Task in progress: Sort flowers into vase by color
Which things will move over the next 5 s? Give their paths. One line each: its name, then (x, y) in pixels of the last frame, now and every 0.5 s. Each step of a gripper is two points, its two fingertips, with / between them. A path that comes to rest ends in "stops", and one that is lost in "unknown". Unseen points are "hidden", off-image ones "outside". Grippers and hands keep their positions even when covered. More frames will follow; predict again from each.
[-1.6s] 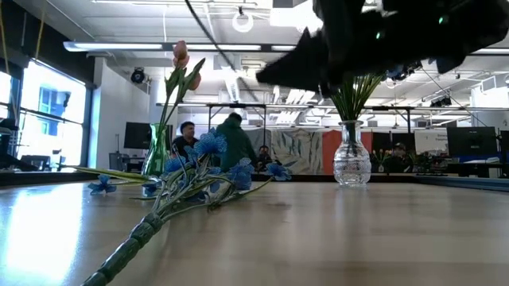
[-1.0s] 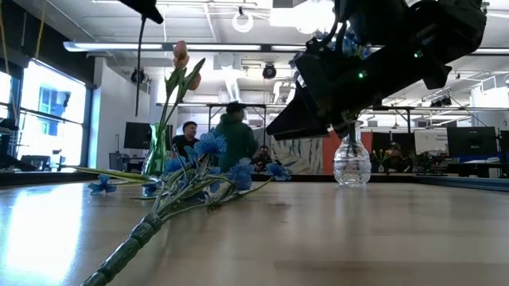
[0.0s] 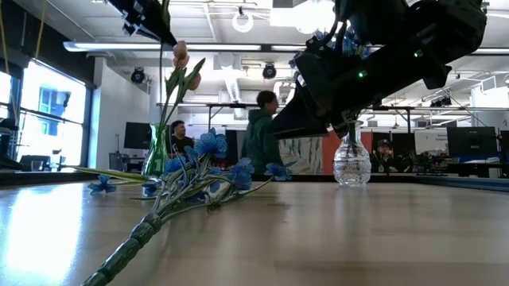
pink tulip with green stem: (163, 44) (162, 53) (161, 62) (162, 83) (162, 92) stops
blue flower bunch with wrapped stem: (181, 195) (181, 195) (181, 195) (181, 195) (181, 195) (181, 195) (181, 195) (181, 195) (181, 195) (262, 182) (263, 182)
robot's left gripper: (175, 45)/(175, 45) (172, 55)/(174, 54) (163, 64)/(169, 60) (163, 65)/(169, 60) (150, 55)/(156, 50) (127, 35)/(131, 26) (114, 50)/(115, 37) (62, 117)/(34, 93) (166, 147)/(142, 129) (265, 152)/(269, 146) (196, 122)/(197, 121)
robot's right gripper: (267, 132)/(274, 136) (267, 132)/(274, 137) (267, 132)/(274, 137) (267, 132)/(274, 137) (267, 132)/(274, 137) (267, 132)/(274, 137) (269, 135)/(275, 141) (278, 123)/(279, 133) (269, 129)/(273, 136) (311, 121)/(312, 132) (260, 135)/(274, 152)

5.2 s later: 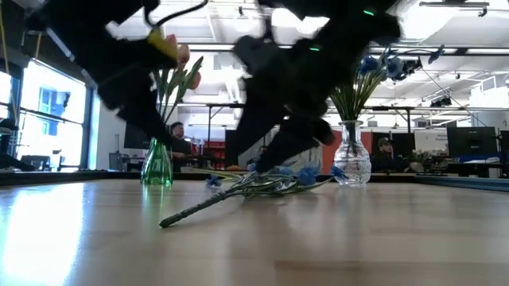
blue flower bunch with wrapped stem: (263, 183) (294, 178) (324, 181) (330, 181) (322, 181) (309, 180) (309, 113) (311, 41) (308, 15) (302, 4) (302, 4)
robot's left gripper: (171, 141)/(172, 143) (166, 161)/(169, 163) (169, 158)/(173, 159) (171, 157)/(175, 158) (174, 154)/(179, 154) (174, 154)/(178, 155) (174, 154)/(177, 155) (182, 146)/(184, 146) (219, 87)/(215, 83) (261, 43)/(259, 32) (304, 31)/(306, 20)
robot's right gripper: (236, 154)/(261, 169) (284, 188)/(297, 182) (382, 147)/(382, 140) (354, 163)/(375, 176) (325, 183)/(343, 188) (338, 190)/(339, 190) (323, 161)/(324, 161) (331, 40)/(331, 41) outside outside outside

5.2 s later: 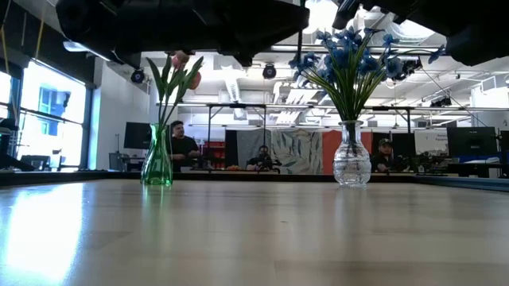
blue flower bunch with wrapped stem: (302, 4) (301, 8) (300, 13) (295, 16) (300, 19) (303, 20) (303, 20) (323, 20) (347, 20) (362, 19) (362, 16)
robot's left gripper: (309, 23)/(309, 18) (303, 56)/(303, 56) (291, 82)/(291, 82) (288, 93)/(288, 93) (286, 98)/(286, 98) (286, 97)/(286, 97) (286, 97)/(286, 97) (286, 97)/(286, 97) (279, 112)/(280, 112) (272, 125)/(276, 124) (272, 125)/(275, 124)
robot's right gripper: outside outside (322, 29)/(321, 48) (284, 27)/(290, 41) (272, 19)/(278, 27) (315, 32)/(325, 46) (299, 64)/(312, 74) (286, 30)/(291, 35) (313, 31)/(314, 31) (362, 47)/(362, 47) (359, 48)/(359, 48)

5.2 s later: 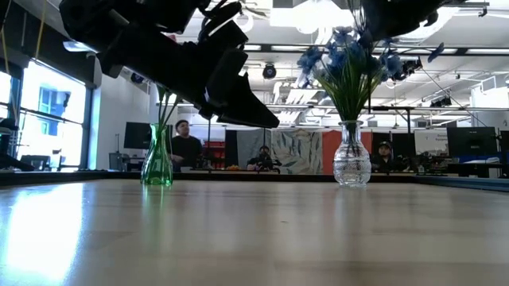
blue flower bunch with wrapped stem: (363, 14) (366, 21) (369, 28) (363, 44) (363, 56) (362, 57) (358, 58) (354, 61) (354, 64) stops
robot's left gripper: (272, 125)/(275, 124) (272, 125)/(276, 124) (273, 124)/(276, 124) (273, 123)/(277, 123) (273, 123)/(277, 122) (273, 123)/(277, 122) (273, 123)/(277, 122) (273, 123)/(277, 122) (273, 124)/(277, 123) (270, 128)/(273, 128) (219, 144)/(221, 147)
robot's right gripper: (361, 41)/(361, 41) (366, 45)/(366, 45) (364, 55)/(364, 55) (355, 80)/(355, 80) (357, 97)/(357, 97) (356, 103)/(363, 106) (366, 74)/(372, 80) (362, 84)/(363, 85) (361, 61)/(363, 65) (397, 35)/(399, 44) (421, 89)/(420, 95)

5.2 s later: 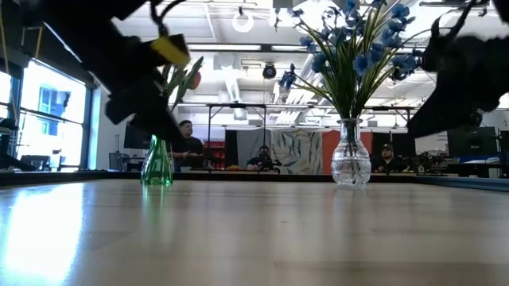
blue flower bunch with wrapped stem: (358, 65) (358, 65) (358, 65) (347, 65) (368, 51) (388, 51) (389, 60) (383, 68) (375, 75) stops
clear glass vase: (351, 156) (351, 156) (351, 156) (348, 156) (382, 140) (392, 142) (390, 149) (387, 153) (383, 156) stops
blue flower bouquet with long leaves: (350, 83) (350, 83) (350, 83) (340, 83) (366, 67) (385, 67) (385, 76) (379, 82) (373, 86) stops
robot's left gripper: (186, 140)/(187, 143) (128, 160)/(129, 163) (135, 165)/(136, 167) (139, 163)/(140, 165) (139, 163)/(140, 165) (139, 163)/(141, 164) (142, 161)/(144, 162) (142, 161)/(144, 162) (142, 161)/(144, 163) (141, 161)/(143, 163) (137, 162)/(139, 163)
robot's right gripper: (408, 128)/(409, 134) (370, 126)/(383, 130) (346, 131)/(359, 134) (328, 136)/(338, 135) (363, 123)/(370, 122) (377, 119)/(385, 121) (375, 128)/(383, 129) (371, 140)/(381, 141) (366, 146)/(381, 146) (380, 146)/(395, 146) (404, 152)/(420, 153)

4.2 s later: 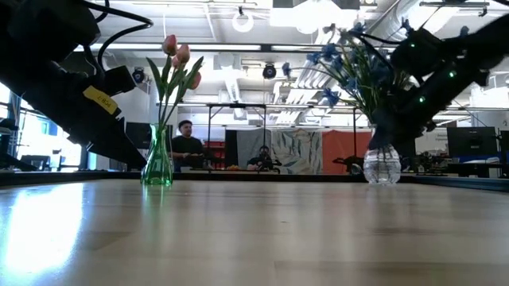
robot's left gripper: (142, 161)/(144, 163) (141, 162)/(142, 163) (138, 153)/(139, 154) (140, 124)/(142, 125) (144, 126)/(145, 127) (149, 99)/(149, 99) (134, 64)/(134, 63) (125, 62)/(125, 62) (113, 54)/(113, 54) stops
robot's right gripper: (368, 149)/(383, 148) (395, 152)/(411, 152) (405, 147)/(420, 151) (414, 49)/(392, 75) (393, 55)/(385, 62) (418, 70)/(412, 74) (420, 70)/(414, 74) (425, 67)/(419, 72) (414, 75)/(409, 79) (398, 83)/(395, 87) (403, 70)/(399, 74)

